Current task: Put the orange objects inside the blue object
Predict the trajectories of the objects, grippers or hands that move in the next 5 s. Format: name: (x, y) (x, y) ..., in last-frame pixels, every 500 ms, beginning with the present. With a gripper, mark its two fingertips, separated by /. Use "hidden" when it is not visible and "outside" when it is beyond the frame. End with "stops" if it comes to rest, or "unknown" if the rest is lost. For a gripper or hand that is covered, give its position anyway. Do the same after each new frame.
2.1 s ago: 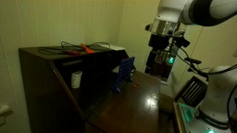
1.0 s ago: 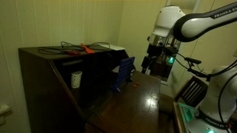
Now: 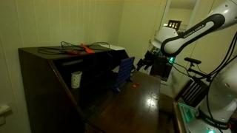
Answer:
gripper: (145, 69)/(138, 70) (145, 70)/(138, 72) (142, 76)/(136, 79) (139, 82)/(134, 84) (138, 82)/(133, 85) (137, 83)/(132, 85) (135, 85)/(131, 86) stops

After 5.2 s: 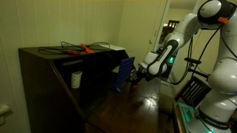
orange game disc: (134, 86) (134, 86) (134, 86) (134, 86) (134, 86) (134, 86) (134, 86) (134, 86) (130, 83) (128, 81) (134, 84)
gripper: (135, 84)/(132, 86) (136, 85)/(132, 87) (135, 85)/(133, 86) (137, 85)/(134, 87) (136, 85)/(134, 86) (137, 84)/(134, 87) (136, 85)/(134, 86) (136, 85)/(134, 86) (132, 79)/(130, 80) (133, 79)/(131, 79) (140, 85)/(139, 86)

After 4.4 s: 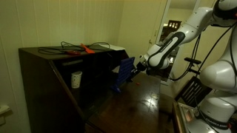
orange game disc: (127, 80) (133, 83) (138, 86) (143, 89) (143, 89) (143, 89) (143, 89) (143, 89) (143, 90) (143, 90) (142, 88)
gripper: (132, 77)/(130, 78) (139, 84)/(138, 85) (144, 87)/(142, 88) (145, 86)/(141, 89) (143, 87)/(140, 90) (143, 87)/(140, 90) stops

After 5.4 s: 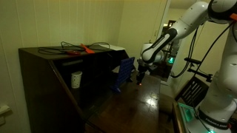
orange game disc: (140, 84) (137, 75) (134, 66) (132, 59) (132, 56) stops
gripper: (140, 83)/(138, 84) (137, 71)/(136, 72) (136, 63)/(134, 63) (133, 58)/(131, 58) (133, 54)/(131, 54) stops

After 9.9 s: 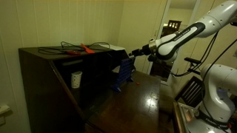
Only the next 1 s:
gripper: (134, 56)/(129, 55) (138, 60)/(133, 60) (145, 63)/(140, 64)

